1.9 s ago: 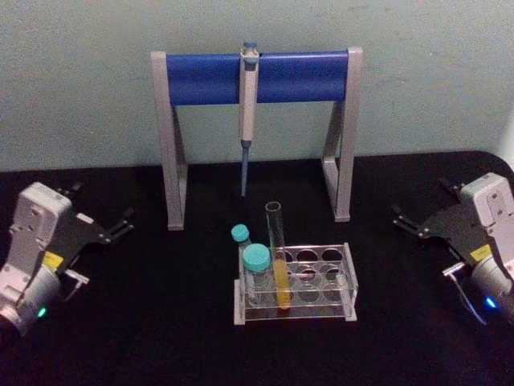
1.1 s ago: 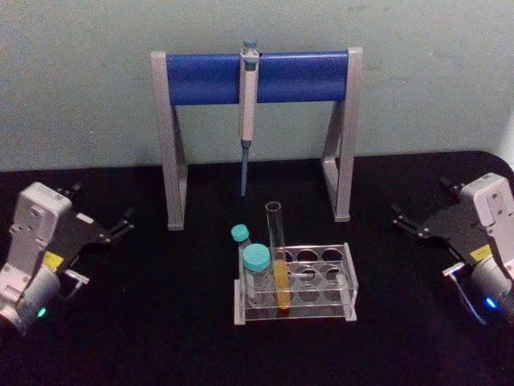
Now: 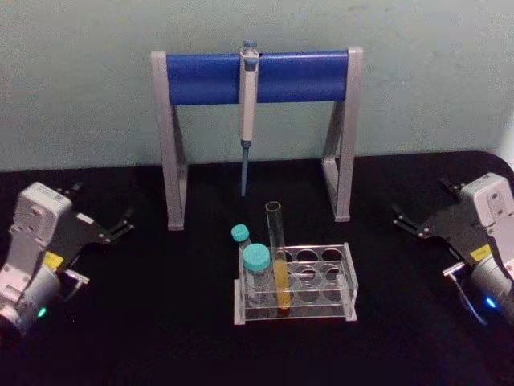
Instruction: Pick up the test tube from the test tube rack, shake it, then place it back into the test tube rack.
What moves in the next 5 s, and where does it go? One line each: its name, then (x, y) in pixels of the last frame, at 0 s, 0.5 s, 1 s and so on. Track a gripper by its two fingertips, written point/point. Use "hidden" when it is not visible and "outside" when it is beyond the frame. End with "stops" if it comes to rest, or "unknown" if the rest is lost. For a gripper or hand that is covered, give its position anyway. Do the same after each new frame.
robot's right gripper: (399, 206)/(445, 181) (399, 206)/(445, 181) (403, 206)/(449, 180) (409, 239)/(452, 210) (372, 268)/(408, 231) (316, 268)/(348, 228) (277, 257)/(308, 219) (264, 253)/(296, 217) (258, 253)/(290, 218) (258, 252)/(290, 217) (261, 248)/(287, 220)

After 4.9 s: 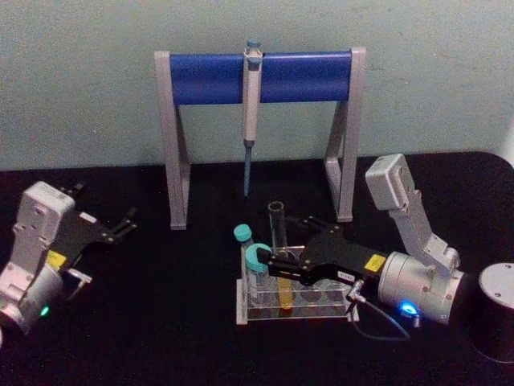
glass test tube with orange liquid: (279, 257) (280, 256) (281, 256) (280, 248) (280, 230) (283, 194) (295, 161) (319, 150) (323, 167) (293, 174) (299, 179)
robot's right gripper: (259, 250)/(288, 219) (267, 241)/(281, 226) (272, 238)/(279, 230) (272, 238)/(279, 230) (274, 213)/(282, 205) (280, 171)/(288, 162) (288, 126)/(297, 118) (318, 122)/(328, 115) (326, 164)/(336, 156) (278, 134)/(287, 126) (298, 126)/(307, 119)

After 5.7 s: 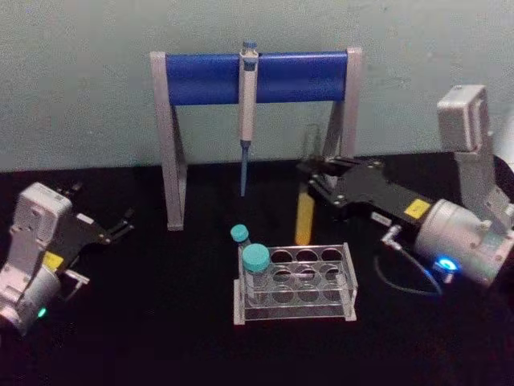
glass test tube with orange liquid: (308, 184) (283, 152) (282, 159) (281, 165) (283, 168) (295, 158) (307, 148) (304, 159) (304, 199) (301, 216) (297, 221)
robot's right gripper: (304, 166)/(313, 158) (279, 134)/(289, 126) (312, 126)/(321, 119) (326, 159)/(336, 152) (274, 140)/(284, 132) (301, 130)/(311, 123) (301, 129)/(311, 123) (298, 136)/(308, 128) (297, 182)/(306, 173) (297, 202)/(305, 192) (291, 202)/(299, 194)

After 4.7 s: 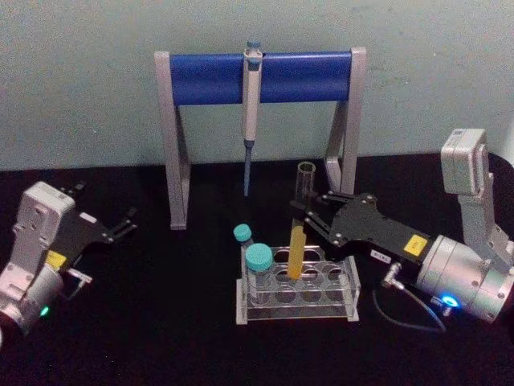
glass test tube with orange liquid: (300, 220) (296, 223) (292, 229) (289, 240) (287, 246) (285, 251) (284, 257) (284, 260) (282, 257) stops
robot's right gripper: (295, 202)/(303, 193) (289, 205)/(297, 197) (285, 210)/(293, 202) (282, 223)/(290, 214) (281, 227)/(289, 219) (281, 233)/(289, 225) (280, 241)/(288, 233) (281, 244)/(288, 236) (281, 244)/(289, 236) (272, 251)/(293, 230) (267, 258)/(300, 224)

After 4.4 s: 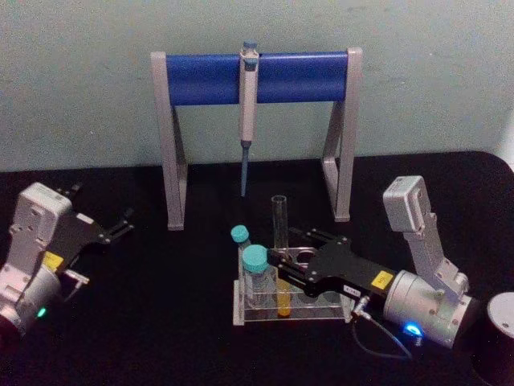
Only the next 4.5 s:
robot's right gripper: (274, 250)/(292, 231) (267, 257)/(300, 225) (271, 223)/(307, 188) (349, 172)/(399, 148) (371, 235)/(421, 216) (377, 246)/(425, 229) stops

